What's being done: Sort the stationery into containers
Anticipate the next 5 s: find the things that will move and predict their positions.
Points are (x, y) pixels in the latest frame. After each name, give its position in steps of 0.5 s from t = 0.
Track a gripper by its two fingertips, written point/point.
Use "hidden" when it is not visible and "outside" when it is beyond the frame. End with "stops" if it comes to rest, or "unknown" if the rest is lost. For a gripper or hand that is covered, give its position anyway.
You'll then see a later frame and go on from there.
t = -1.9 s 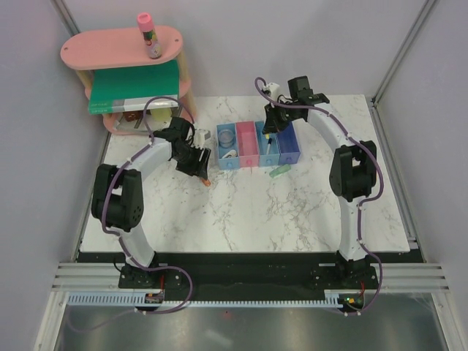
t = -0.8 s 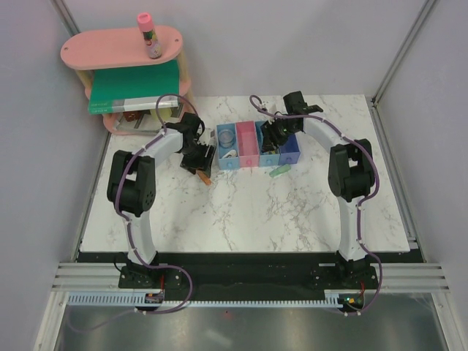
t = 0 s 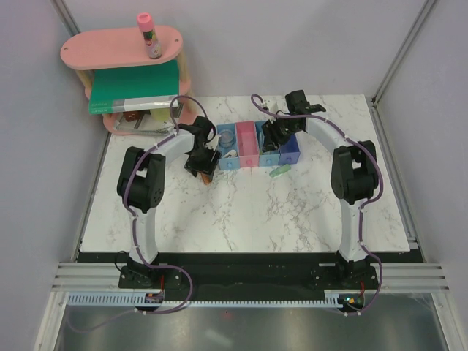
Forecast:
orange highlighter: (204, 177) (202, 175) (208, 178) (243, 145) (276, 132) (287, 128) (288, 129) (287, 139) (285, 148) hidden hidden
robot's left gripper: (197, 176)/(211, 180) (203, 178)/(205, 179) (207, 181)/(208, 181) (238, 151)/(239, 151) (276, 136)/(277, 136) (290, 128)/(291, 128) (288, 134)/(289, 134) (286, 138)/(290, 138) (284, 144)/(288, 145) (276, 176)/(281, 182) (270, 175)/(275, 183)
robot's right gripper: (263, 151)/(269, 144) (264, 153)/(270, 147) (267, 149)/(273, 140) (279, 150)/(289, 139) (299, 160)/(318, 146) (308, 168)/(328, 155) (306, 168)/(326, 156) (305, 168)/(325, 156) (306, 168)/(325, 156) stops

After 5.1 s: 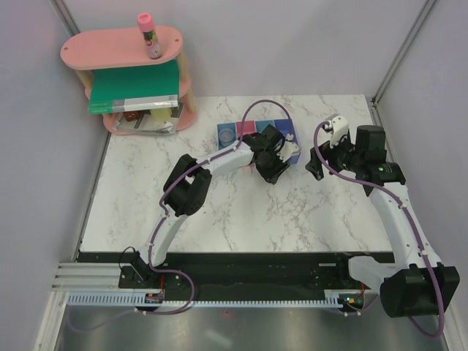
robot's left gripper: (270, 176)/(275, 183) (270, 177)/(274, 184) (270, 166)/(276, 180) (274, 161)/(277, 178) (275, 172)/(276, 184) (277, 175)/(278, 188) (276, 173)/(281, 186) (277, 174)/(280, 181) (279, 178)/(279, 178) (274, 183)/(274, 184) (269, 180)/(269, 181)
robot's right gripper: (306, 166)/(326, 153) (306, 166)/(325, 153) (306, 166)/(325, 153) (305, 166)/(325, 153) (304, 169)/(323, 156) (305, 172)/(324, 158) (306, 173)/(324, 159) (306, 172)/(325, 158) (308, 169)/(327, 154) (315, 150)/(336, 137) (337, 141)/(351, 142)

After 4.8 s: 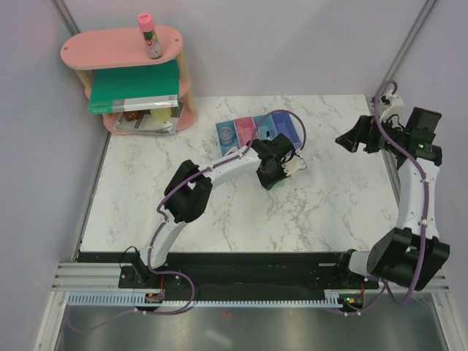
green highlighter: (276, 184) (286, 161) (288, 160) hidden hidden hidden hidden hidden (294, 151) (292, 128) (284, 119)
robot's left gripper: (268, 187)/(269, 187) (276, 164)/(277, 164) (281, 161)/(281, 162) (278, 168)/(279, 169) (275, 164)/(275, 165) (277, 172)/(277, 173) (278, 172)/(278, 173) (279, 170)/(278, 173) (268, 156)/(267, 181) (232, 156)/(241, 180) (224, 161)/(235, 181)
robot's right gripper: (336, 139)/(354, 137) (328, 145)/(339, 147) (301, 149)/(309, 150) (293, 155)/(297, 157) (287, 163)/(291, 165) (283, 166)/(286, 168) (283, 170)/(285, 170) (284, 172)/(284, 172) (284, 165)/(284, 165) (293, 123)/(294, 123) (288, 122)/(289, 122)

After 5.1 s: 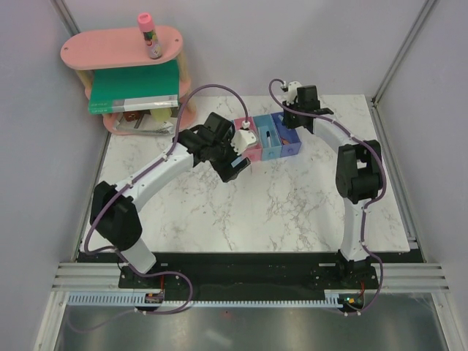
four-compartment organizer tray: (258, 138) (258, 138) (258, 138) (258, 141) (255, 147) (254, 157) (252, 165) stops
white pen with yellow cap: (261, 137) (261, 137) (261, 138) (260, 140) (258, 146) (257, 157) (254, 165) stops
orange highlighter: (284, 140) hidden hidden hidden hidden hidden hidden (278, 170) stops
green highlighter: (282, 119) hidden hidden hidden hidden hidden hidden (281, 163) stops
robot's left gripper: (223, 158)/(235, 177) (220, 144)/(235, 158) (224, 141)/(240, 155) (236, 145)/(251, 156) (232, 160)/(247, 170) (225, 169)/(240, 180) (219, 181)/(234, 192) (218, 154)/(235, 170) (177, 79)/(204, 93) (152, 42)/(181, 49) (137, 27)/(168, 32)
robot's right gripper: (285, 123)/(286, 123) (285, 137)/(287, 136) (281, 139)/(289, 135) (280, 142)/(289, 139) (277, 150)/(285, 146) (276, 164)/(284, 159) (276, 172)/(284, 167) (275, 164)/(289, 154) (278, 150)/(298, 132) (281, 152)/(301, 134) (282, 151)/(301, 134)

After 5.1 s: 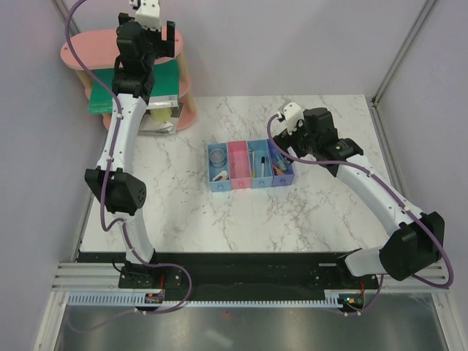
pink-capped tube: hidden hidden hidden (201, 93) (225, 133) hidden hidden (230, 148) (236, 148) (240, 146) (242, 150)
robot's left gripper: (138, 30)/(168, 34) (144, 31)/(164, 33) (148, 34)/(161, 34) (209, 103)/(219, 107) (231, 133)/(240, 140) (238, 131)/(248, 139) (233, 141)/(243, 150) (230, 143)/(238, 150) (239, 143)/(247, 149) (244, 141)/(252, 146) (245, 138)/(254, 145)
robot's right gripper: (282, 151)/(301, 134) (284, 151)/(303, 134) (285, 151)/(305, 134) (291, 154)/(311, 137) (297, 162)/(317, 145) (320, 169)/(340, 151) (337, 169)/(357, 147) (342, 175)/(360, 152) stops

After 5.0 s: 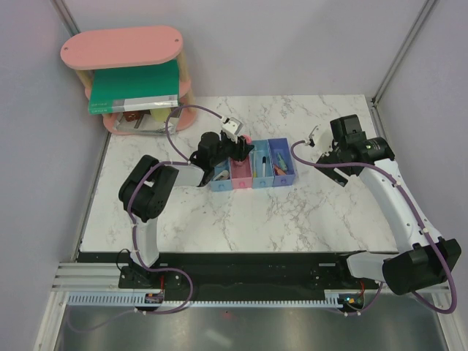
pink-capped tube: (242, 150) (242, 152) (241, 153) (241, 155) (240, 156) (240, 158) (239, 159) (239, 161) (239, 162) stops
robot's left gripper: (244, 139)/(254, 145) (245, 139)/(255, 145) (243, 137)/(254, 144) (231, 125)/(244, 133) (209, 119)/(224, 129) (174, 106)/(194, 124) (156, 125)/(178, 145) (158, 128)/(180, 149) (157, 130)/(179, 151) (158, 136)/(179, 157) (168, 139)/(192, 156)
robot's right gripper: (342, 176)/(359, 154) (342, 176)/(359, 153) (342, 175)/(360, 152) (340, 163)/(358, 139) (320, 147)/(338, 122) (277, 142)/(292, 124) (265, 129)/(281, 116) (254, 118)/(272, 107) (246, 137)/(262, 124) (245, 125)/(262, 110) (293, 148)/(314, 126)

